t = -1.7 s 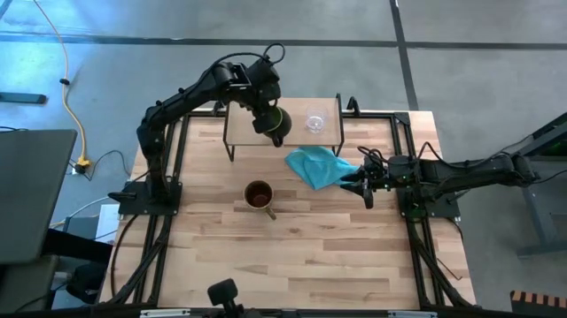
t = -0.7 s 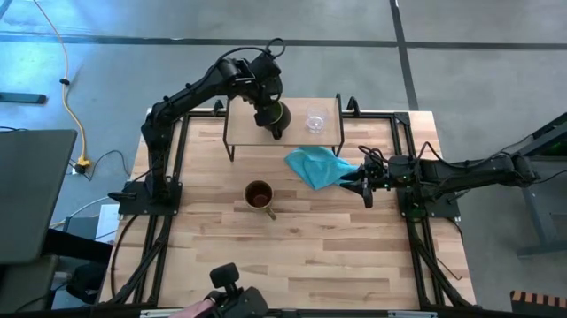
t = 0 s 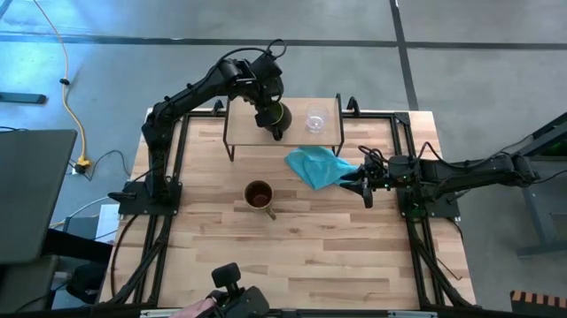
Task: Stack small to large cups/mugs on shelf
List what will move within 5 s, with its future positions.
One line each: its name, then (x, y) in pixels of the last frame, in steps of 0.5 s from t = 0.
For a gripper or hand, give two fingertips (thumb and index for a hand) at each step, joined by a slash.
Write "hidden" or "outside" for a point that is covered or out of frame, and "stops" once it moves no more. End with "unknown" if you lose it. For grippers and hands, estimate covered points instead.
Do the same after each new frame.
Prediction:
black mug with green interior: (277, 117) (278, 117) (278, 117) (278, 117) (278, 117) (273, 119) (267, 118) stops
operator's hand: (214, 300)/(219, 309) (214, 300)/(219, 309) (215, 300)/(220, 308) (216, 299)/(221, 308) (215, 299)/(220, 308) (210, 302)/(215, 310) (200, 303)/(207, 311) (199, 299)/(205, 308) (202, 295)/(209, 305) stops
robot's left gripper: (270, 100)/(270, 100) (270, 101)/(270, 101) (270, 101)/(270, 101) (271, 99)/(271, 99) (270, 100)/(270, 100) (265, 103)/(265, 103) (257, 99)/(257, 99) (256, 101)/(257, 101) (259, 101)/(259, 101) stops
robot's right gripper: (340, 184)/(340, 179) (340, 184)/(340, 179) (340, 184)/(340, 179) (339, 182)/(340, 177) (332, 169)/(334, 164) (318, 171)/(320, 165) (318, 173)/(319, 167) stops

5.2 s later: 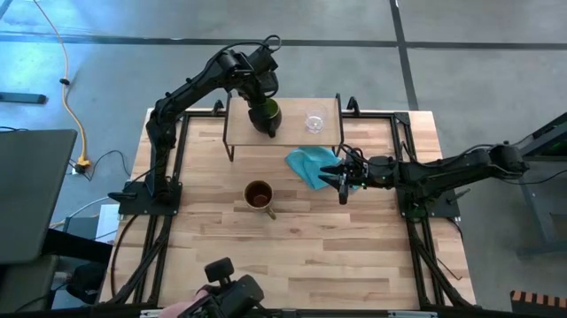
operator's hand: (206, 292)/(213, 302) (209, 290)/(215, 300) (208, 290)/(215, 301) (200, 292)/(208, 303) (191, 294)/(202, 305) outside outside outside outside outside outside

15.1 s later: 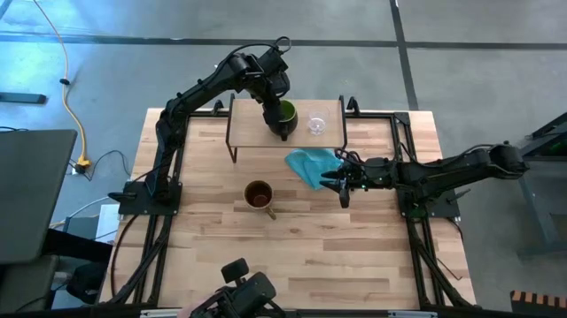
robot's left gripper: (277, 103)/(278, 107) (277, 103)/(279, 108) (275, 99)/(279, 110) (273, 100)/(276, 110) (273, 98)/(276, 109) (275, 99)/(278, 109) (276, 94)/(279, 105) (280, 95)/(284, 105) (277, 101)/(280, 111) (261, 94)/(266, 104) (254, 114)/(256, 123)

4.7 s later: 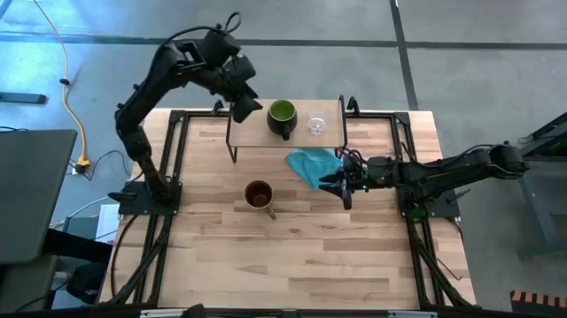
robot's left gripper: (259, 97)/(262, 107) (254, 118)/(256, 128) (258, 134)/(257, 145) (259, 160)/(255, 172) (253, 186)/(249, 200) (256, 181)/(255, 197) (246, 173)/(250, 191) (238, 171)/(244, 188) (242, 178)/(246, 197) (240, 224)/(229, 244) (186, 239)/(164, 252)
robot's right gripper: (318, 186)/(319, 180) (318, 190)/(318, 185) (320, 194)/(318, 188) (323, 190)/(320, 183) (330, 186)/(327, 179) (340, 183)/(336, 175) (353, 179)/(350, 170) (352, 179)/(349, 171) (351, 179)/(348, 170) (350, 176)/(348, 168) (349, 173)/(347, 165)

